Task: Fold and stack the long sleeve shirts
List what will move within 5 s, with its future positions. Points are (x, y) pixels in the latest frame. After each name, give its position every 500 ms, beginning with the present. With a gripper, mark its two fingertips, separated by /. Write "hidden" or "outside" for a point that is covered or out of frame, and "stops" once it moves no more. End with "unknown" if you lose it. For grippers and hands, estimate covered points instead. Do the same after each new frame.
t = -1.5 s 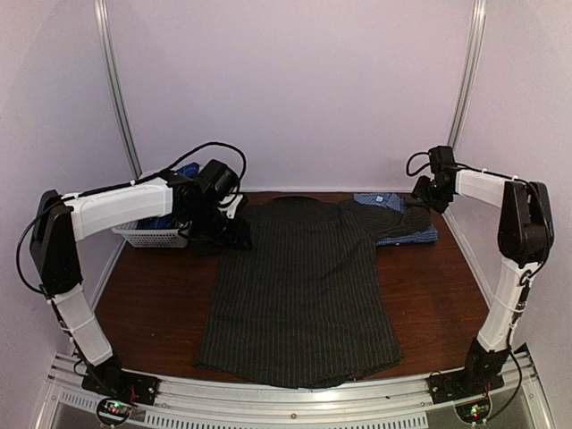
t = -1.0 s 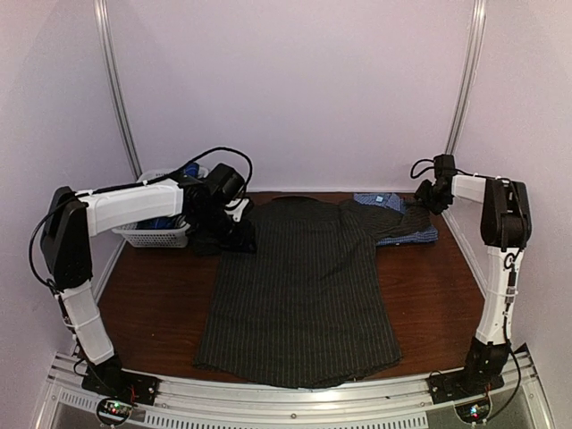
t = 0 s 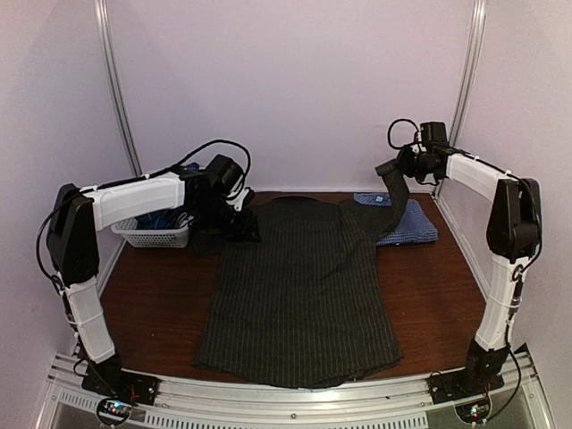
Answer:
left gripper: (257, 242)/(261, 239) (262, 248)/(266, 244) (267, 253)/(271, 249) (273, 256)/(278, 252) (281, 256)/(287, 251) (285, 265)/(291, 260) (285, 274)/(292, 268) (285, 274)/(291, 270) (278, 254)/(282, 252) (265, 213)/(268, 210) (251, 190)/(253, 186)
right gripper: (396, 164)/(398, 167) (363, 191)/(366, 196) (330, 219)/(334, 224) (313, 239)/(318, 245) (321, 246)/(326, 252) (327, 248)/(332, 255) (333, 249)/(337, 256) (344, 255)/(349, 261) (361, 273)/(365, 279) (374, 299)/(379, 306) (382, 326)/(386, 334)

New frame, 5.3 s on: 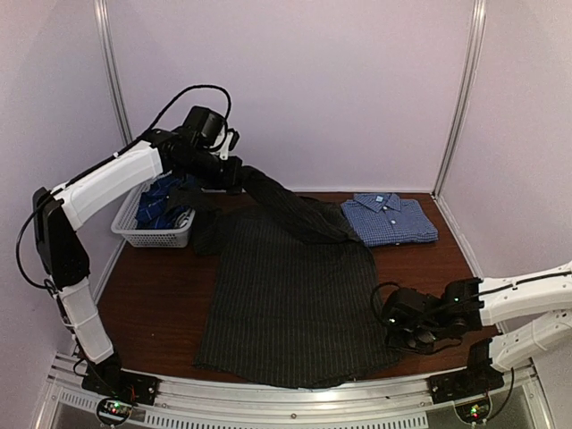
dark pinstriped long sleeve shirt: (290, 287) (290, 287) (282, 286) (275, 284) (272, 283) (272, 283) (272, 284) (272, 287) stops
left gripper: (244, 177)/(245, 173) (239, 175)/(240, 171) (226, 161)/(227, 157) (213, 147)/(214, 142) (214, 138)/(215, 133) (216, 135)/(217, 131) (224, 141)/(225, 136) (242, 168)/(243, 165) (257, 205)/(258, 201) (276, 255)/(278, 252) (296, 303)/(301, 298)
right gripper: (386, 340)/(391, 349) (389, 351)/(391, 356) (355, 349)/(358, 354) (321, 348)/(323, 351) (309, 352)/(311, 356) (307, 356)/(310, 360) (292, 351)/(297, 358) (296, 306)/(300, 315) (309, 328)/(314, 336) (315, 326)/(320, 334) (335, 299)/(338, 307)

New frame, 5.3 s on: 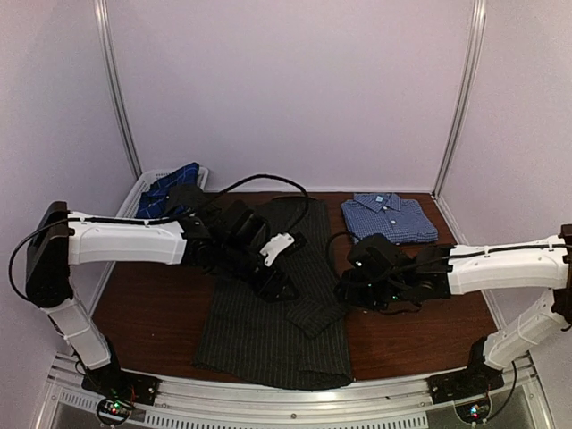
left gripper: (290, 302)/(299, 295) (291, 314)/(299, 309) (301, 320)/(308, 314) (310, 325)/(317, 320) (324, 344)/(328, 340) (319, 324)/(325, 319) (303, 295)/(311, 290) (284, 281)/(291, 276) (274, 279)/(281, 273) (267, 282)/(273, 276) (265, 280)/(269, 273)
right gripper: (334, 291)/(338, 299) (331, 281)/(334, 289) (334, 281)/(338, 289) (338, 282)/(342, 290) (352, 290)/(355, 298) (350, 315)/(354, 323) (344, 330)/(348, 338) (342, 344)/(346, 349) (340, 342)/(343, 346) (322, 296)/(324, 301) (307, 241)/(308, 245)

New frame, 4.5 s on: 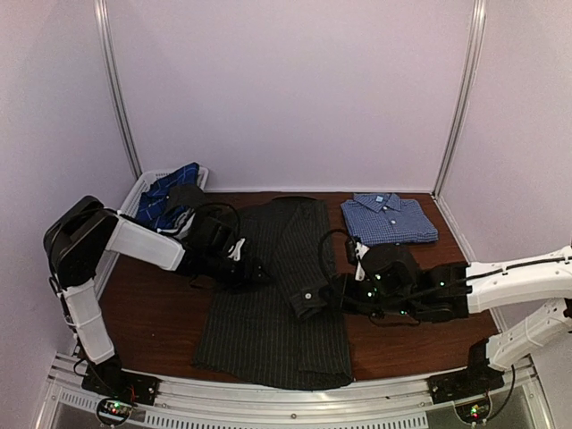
left gripper: (266, 282)/(272, 276) (265, 280)/(269, 273) (270, 285)/(272, 278) (267, 279)/(269, 271) (252, 284)/(255, 276) (238, 280)/(241, 273) (237, 279)/(240, 272) (238, 279)/(240, 272) (246, 276)/(248, 269) (255, 270)/(258, 263) (281, 246)/(283, 240)
right gripper: (320, 291)/(322, 296) (306, 237)/(307, 242) (284, 193)/(285, 198) (255, 190)/(256, 195) (251, 215)/(253, 220) (285, 281)/(287, 285) (314, 332)/(316, 337) (318, 358)/(320, 363) (319, 365)/(322, 371) (323, 343)/(327, 352) (322, 331)/(326, 340)

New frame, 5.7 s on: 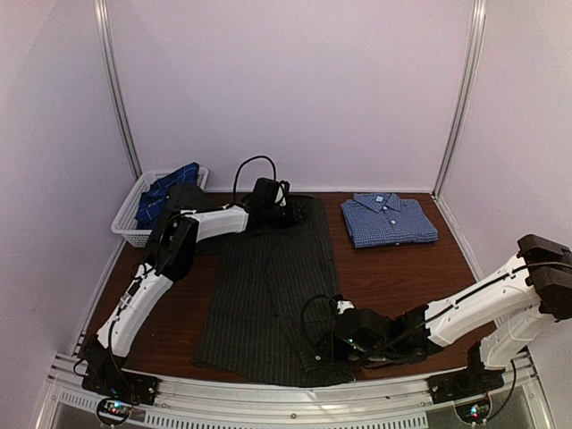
dark pinstriped long sleeve shirt: (273, 288) (273, 288) (273, 288) (273, 292) (278, 300) (285, 303) stops
left gripper: (302, 221)/(304, 215) (296, 213)/(298, 208) (263, 214)/(265, 207) (248, 293)/(252, 288) (242, 300)/(244, 294) (207, 248)/(209, 241) (172, 203)/(174, 196) (176, 206)/(178, 200) (171, 213)/(173, 206) (170, 213)/(172, 206) (174, 205)/(176, 199)
right gripper: (317, 349)/(320, 354) (317, 349)/(320, 355) (318, 331)/(322, 340) (321, 352)/(323, 357) (331, 357)/(333, 363) (336, 338)/(339, 345) (319, 303)/(323, 312) (313, 305)/(317, 314) (311, 305)/(315, 314) (307, 307)/(312, 316) (305, 307)/(309, 316)

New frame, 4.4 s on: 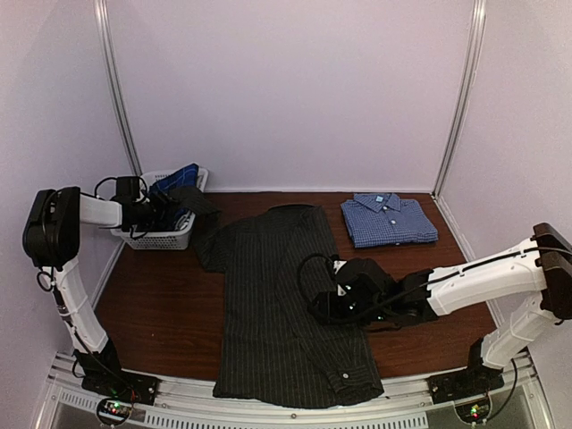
left gripper: (169, 214)/(171, 206) (174, 206)/(176, 200) (170, 203)/(172, 198) (164, 213)/(166, 206) (168, 212)/(169, 206) (169, 209)/(171, 204) (169, 201)/(170, 197) (176, 180)/(177, 176) (208, 191)/(210, 186) (248, 220)/(250, 213) (252, 249)/(260, 241)
right gripper: (307, 307)/(312, 316) (305, 307)/(310, 316) (302, 306)/(307, 315) (302, 306)/(307, 315) (304, 308)/(309, 317) (306, 310)/(310, 318) (306, 310)/(310, 318) (306, 310)/(311, 318) (311, 297)/(319, 311) (317, 277)/(332, 299) (300, 234)/(322, 261)

